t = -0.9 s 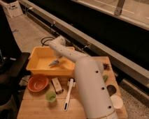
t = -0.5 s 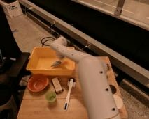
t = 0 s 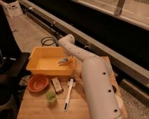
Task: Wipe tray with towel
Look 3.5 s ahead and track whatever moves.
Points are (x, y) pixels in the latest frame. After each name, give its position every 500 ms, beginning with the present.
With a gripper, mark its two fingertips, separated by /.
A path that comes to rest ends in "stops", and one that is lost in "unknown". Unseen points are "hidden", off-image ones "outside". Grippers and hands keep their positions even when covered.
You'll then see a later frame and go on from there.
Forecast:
small gray towel: (64, 61) (60, 60) (60, 60) (60, 60) (61, 61) (53, 63) (55, 65) (60, 63)
robot's right gripper: (68, 60)/(68, 59) (64, 59)/(63, 59) (59, 61)/(59, 61) (65, 60)/(65, 60) (65, 59)/(65, 59) (57, 62)/(57, 61) (61, 64)/(60, 63) (65, 61)/(64, 61)

